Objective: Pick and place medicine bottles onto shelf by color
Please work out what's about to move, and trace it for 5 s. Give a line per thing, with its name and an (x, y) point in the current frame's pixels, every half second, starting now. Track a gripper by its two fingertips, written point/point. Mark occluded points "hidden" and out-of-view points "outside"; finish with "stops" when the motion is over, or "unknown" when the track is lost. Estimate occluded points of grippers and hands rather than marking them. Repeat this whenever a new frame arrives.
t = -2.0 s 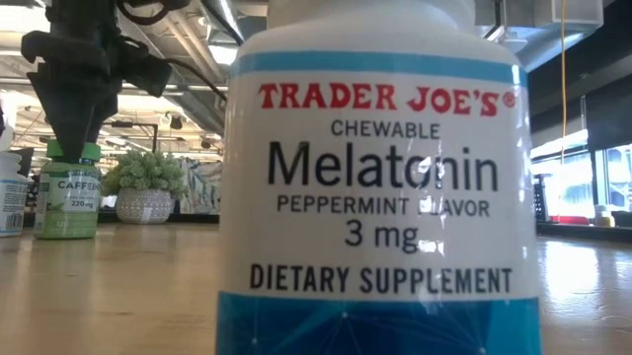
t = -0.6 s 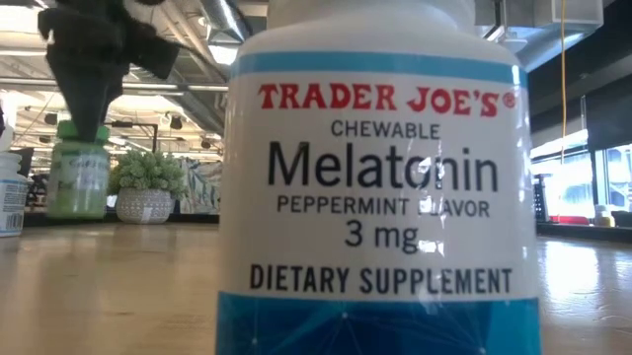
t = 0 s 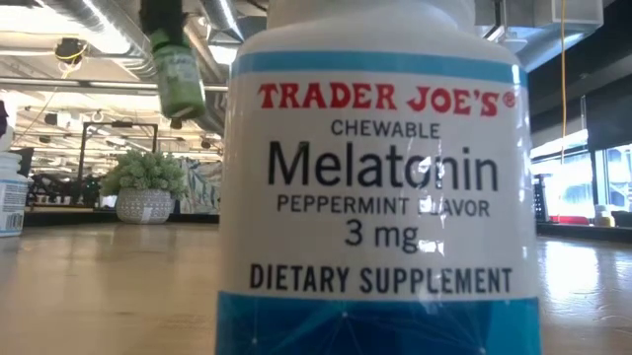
green caffeine bottle: (178, 75) (235, 61) (265, 35) hidden hidden hidden hidden hidden hidden hidden hidden
robot's left gripper: (177, 61)/(177, 46) (233, 39)/(232, 27) (282, 44)/(282, 37) (302, 80)/(303, 76) (304, 77)/(304, 72) (313, 69)/(311, 64) (314, 67)/(312, 61) (319, 59)/(317, 53) stops
robot's right gripper: (356, 24)/(351, 45) (356, 24)/(351, 45) (346, 12)/(347, 33) outside/(362, 18) (355, 17)/(362, 35) (352, 28)/(357, 46) (345, 53)/(353, 68) (336, 75)/(344, 89) (324, 71)/(329, 88) (315, 78)/(319, 93) (314, 79)/(318, 90)

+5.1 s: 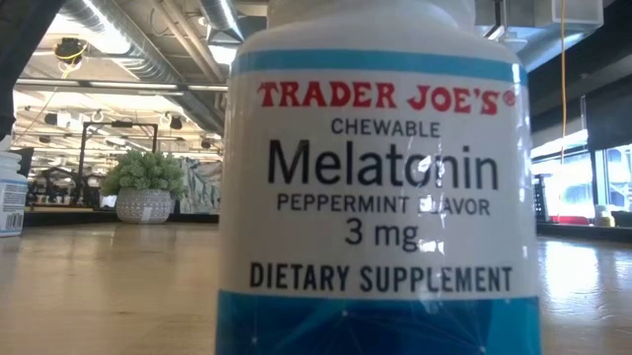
robot's left gripper: (321, 57)/(318, 49) (322, 53)/(317, 46) (316, 49)/(313, 43) (318, 49)/(314, 45) (318, 50)/(314, 45) (322, 48)/(318, 44) (320, 49)/(316, 44) (320, 49)/(316, 46) (320, 49)/(316, 47) (321, 48)/(316, 47) (324, 42)/(314, 44)

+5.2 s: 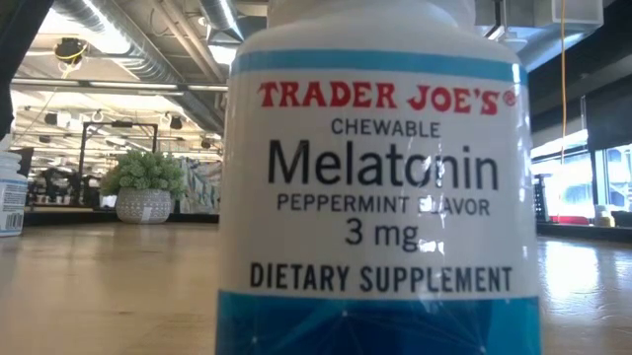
robot's left gripper: (324, 42)/(314, 44) (326, 41)/(314, 44) (343, 30)/(330, 37) (325, 12)/(322, 11) outside outside outside (287, 1)/outside (282, 4)/outside stops
robot's right gripper: (311, 73)/(316, 85) (312, 74)/(316, 86) (312, 73)/(317, 85) (316, 81)/(322, 93) (316, 99)/(327, 106) (322, 120)/(335, 126) (336, 149)/(353, 152) (353, 157)/(373, 158) (359, 165)/(380, 167) (358, 180)/(380, 182) (353, 186)/(375, 188)

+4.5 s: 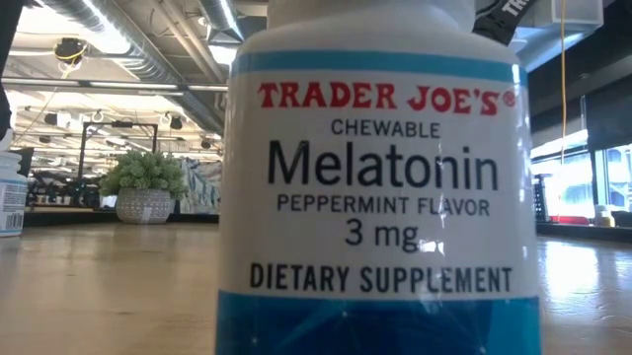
robot's left gripper: (282, 4)/outside (283, 3)/outside (283, 3)/outside (283, 3)/outside (283, 3)/outside (271, 9)/(267, 1) outside outside outside outside outside
robot's right gripper: (358, 180)/(380, 182) (353, 186)/(375, 188) (350, 191)/(377, 193) (354, 173)/(382, 176) (360, 144)/(387, 147) (342, 112)/(359, 114) (362, 146)/(373, 146) (367, 178)/(367, 177) (368, 184)/(368, 184) stops

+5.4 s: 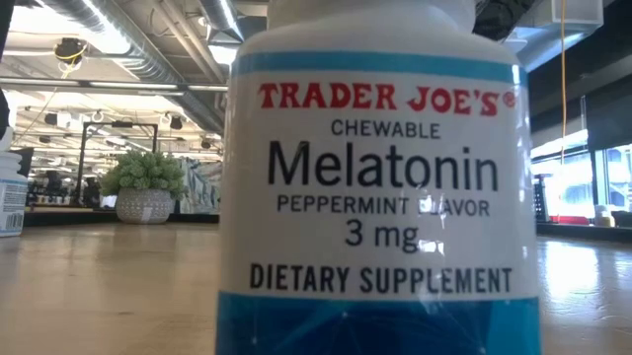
robot's right gripper: (378, 178)/(379, 177) (381, 176)/(382, 176) (373, 169)/(373, 169) (374, 104)/(374, 104) (396, 50)/(396, 50) (412, 66)/(412, 66) (395, 136)/(395, 137) (394, 164)/(395, 164) (396, 168)/(397, 168) (394, 166)/(394, 166) (396, 160)/(396, 160)

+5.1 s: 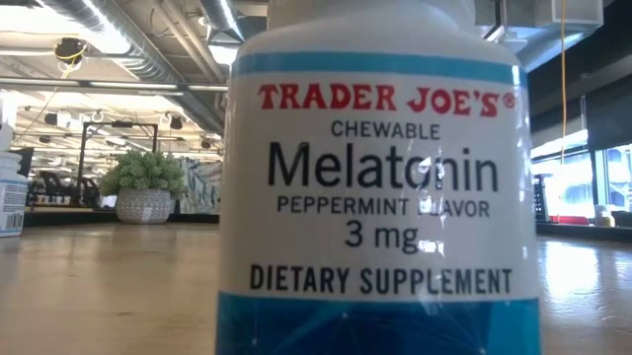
robot's left gripper: outside outside outside outside (84, 19)/outside (96, 16)/outside (92, 16)/outside (80, 16)/outside (84, 13)/outside (83, 13)/outside (69, 18)/outside
robot's right gripper: (394, 150)/(394, 150) (384, 77)/(384, 77) (409, 9)/(409, 9) outside (410, 7)/(410, 7) (407, 10)/(407, 11) outside/(403, 24) outside/(356, 15) outside/(342, 23) outside/(338, 30) outside/(339, 30)

